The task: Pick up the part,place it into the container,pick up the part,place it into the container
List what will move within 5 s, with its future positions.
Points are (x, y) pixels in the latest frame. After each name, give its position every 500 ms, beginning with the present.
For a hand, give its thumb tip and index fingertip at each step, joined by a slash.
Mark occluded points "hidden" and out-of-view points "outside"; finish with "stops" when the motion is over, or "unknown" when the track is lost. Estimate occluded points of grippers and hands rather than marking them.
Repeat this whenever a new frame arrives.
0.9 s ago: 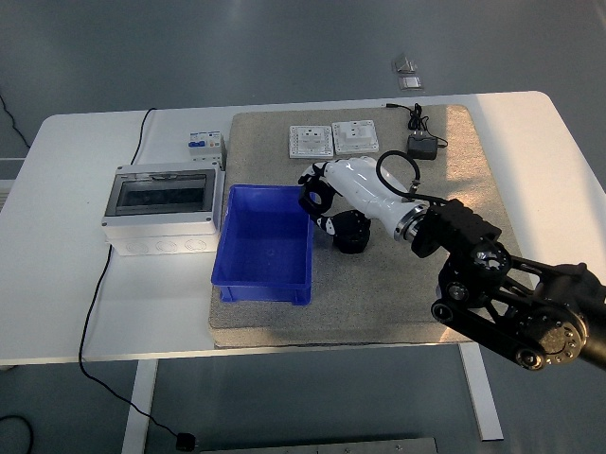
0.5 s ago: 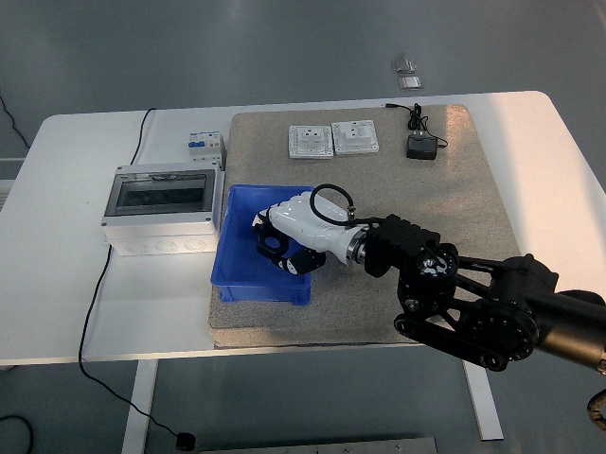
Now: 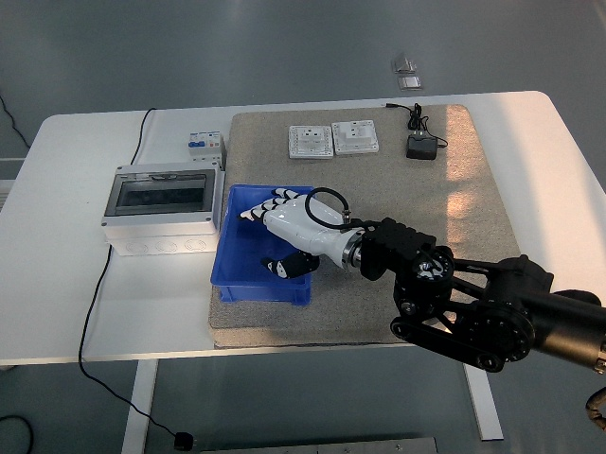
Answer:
large black hex nut: hidden (351, 236) (349, 236) (349, 236) (341, 226) (276, 186) (272, 234) (259, 235) (273, 252) stops
white and black robot hand: (262, 260)/(239, 218) (312, 204)/(305, 160) (335, 259)/(332, 200) (347, 261)/(339, 201) (348, 245)/(334, 207) (286, 211)/(267, 166) (285, 252)/(261, 213) (269, 255)/(257, 206) (320, 187)/(330, 139) (456, 168)/(462, 158) (519, 153)/(527, 149)

